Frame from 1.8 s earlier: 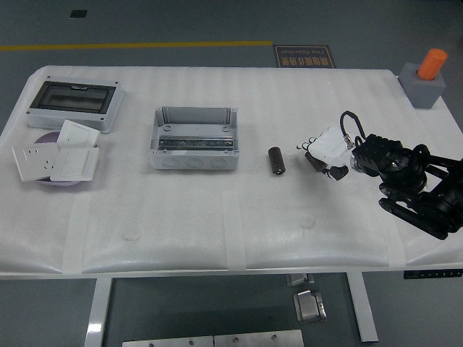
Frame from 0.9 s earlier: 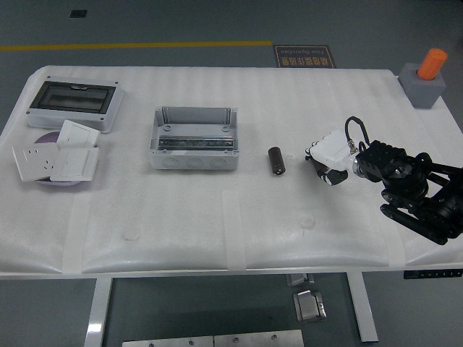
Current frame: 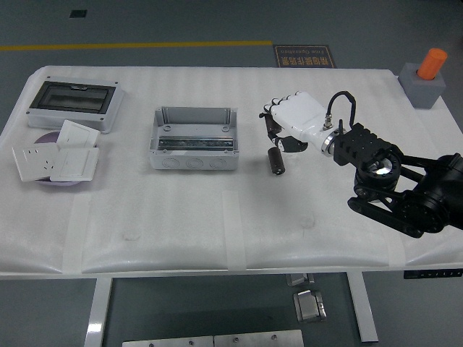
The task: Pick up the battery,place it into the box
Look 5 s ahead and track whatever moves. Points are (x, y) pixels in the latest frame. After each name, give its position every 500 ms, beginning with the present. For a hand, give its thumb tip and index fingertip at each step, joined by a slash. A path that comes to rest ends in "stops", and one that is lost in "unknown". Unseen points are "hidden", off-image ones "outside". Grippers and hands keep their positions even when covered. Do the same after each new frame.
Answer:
dark cylindrical battery: (272, 127) (216, 114) (201, 117) hidden hidden (218, 150) stops
white five-fingered robot hand: (272, 140)/(260, 116) (215, 128)/(204, 104) (198, 130)/(190, 108) (193, 139)/(196, 100) (213, 154)/(221, 105) (257, 174)/(260, 126) (270, 179)/(272, 135) (268, 175)/(269, 133) (268, 177)/(266, 135) (271, 178)/(268, 137) (272, 174)/(270, 141)

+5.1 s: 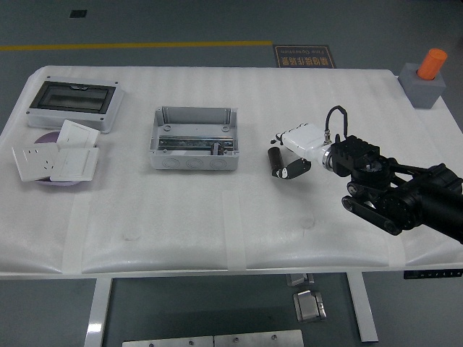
dark cylindrical battery: (276, 160) (275, 160) (275, 160) (274, 161) (276, 163) (280, 166) stops
white five-fingered robot hand: (272, 173)/(271, 142) (270, 173)/(269, 145) (268, 172)/(267, 145) (266, 174)/(266, 148) (270, 172)/(267, 153) (277, 167)/(269, 157) (278, 166)/(267, 146) (269, 178)/(265, 141) (287, 174)/(267, 129) (289, 181)/(265, 137) (292, 180)/(267, 147)

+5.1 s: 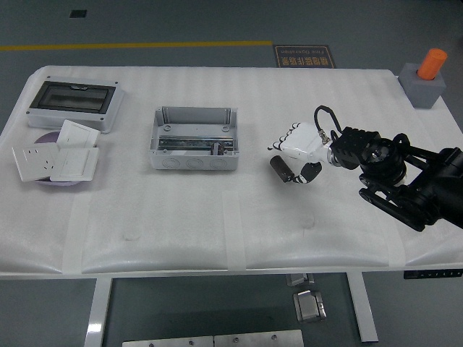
dark cylindrical battery: (281, 168) (281, 168) (279, 168) (277, 167) (273, 158) (237, 130) (219, 118) (201, 131) (175, 148) stops
white five-fingered robot hand: (292, 179)/(268, 149) (289, 181)/(266, 155) (286, 181)/(266, 157) (282, 180)/(265, 155) (277, 173)/(263, 145) (240, 147)/(227, 113) (221, 136)/(212, 100) (212, 146)/(205, 106) (204, 154)/(204, 102) (238, 139)/(250, 85) (294, 112)/(315, 66)

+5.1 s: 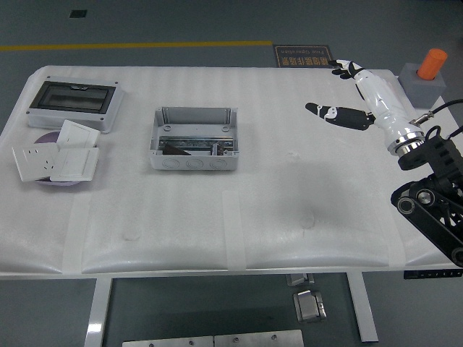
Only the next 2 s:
white five-fingered robot hand: (306, 106)/(328, 62) (346, 84)/(375, 44) (366, 73)/(400, 34) stops

